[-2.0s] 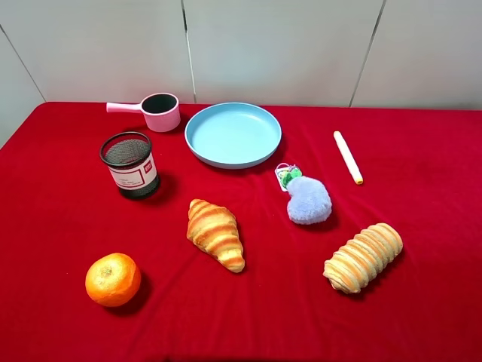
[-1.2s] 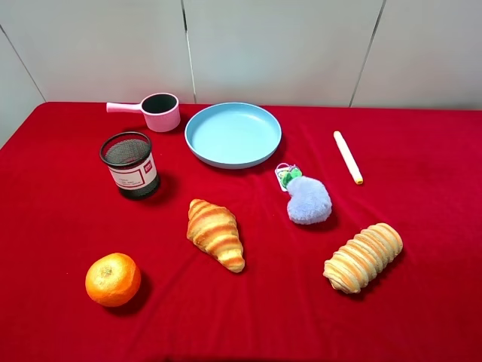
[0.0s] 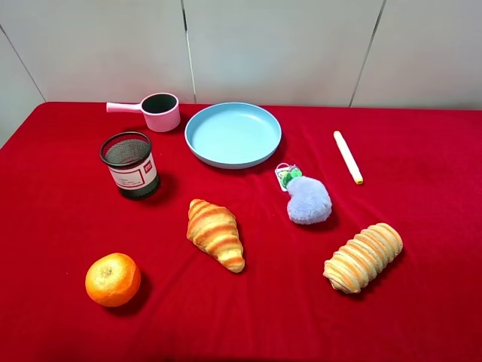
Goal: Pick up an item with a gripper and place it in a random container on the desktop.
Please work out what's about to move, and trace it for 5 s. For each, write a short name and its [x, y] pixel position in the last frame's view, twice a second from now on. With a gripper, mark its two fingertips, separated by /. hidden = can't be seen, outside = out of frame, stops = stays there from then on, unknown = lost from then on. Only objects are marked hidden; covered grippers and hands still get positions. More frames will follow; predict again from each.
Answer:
orange tangerine: [113, 280] [113, 280] [113, 280] [113, 280] [113, 280] [113, 280] [113, 280] [110, 278] [108, 278] [107, 265] [104, 239]
black robot gripper: outside [54, 236]/[0, 207] [92, 264]/[37, 233] [110, 283]/[58, 249] [119, 299]/[72, 262] [128, 305]/[84, 268] [134, 297]/[90, 264] [130, 295]/[91, 266] [128, 294]/[91, 267] [127, 282]/[88, 255] [126, 257]/[83, 229]

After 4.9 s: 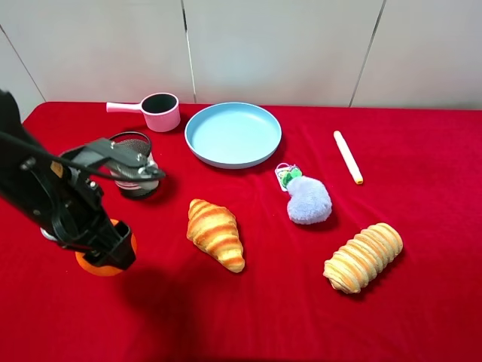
orange tangerine: [105, 247] [94, 198] [93, 161] [91, 142] [100, 133] [113, 131] [118, 131] [132, 157] [136, 166] stops
black robot gripper: [127, 265]/[84, 238] [120, 214]/[73, 186] [122, 177]/[72, 150] [120, 157]/[70, 133] [126, 145]/[79, 125] [136, 141]/[93, 124] [141, 140]/[98, 123] [146, 140]/[98, 124] [149, 141]/[96, 124] [139, 135]/[81, 117] [121, 124]/[58, 105]

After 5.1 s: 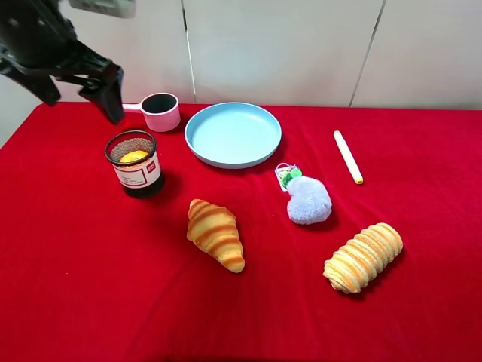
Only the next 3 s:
black robot gripper: [117, 121]/[53, 103] [78, 114]/[9, 94] [35, 147]/[0, 125] [1, 167]/[0, 143] outside outside outside

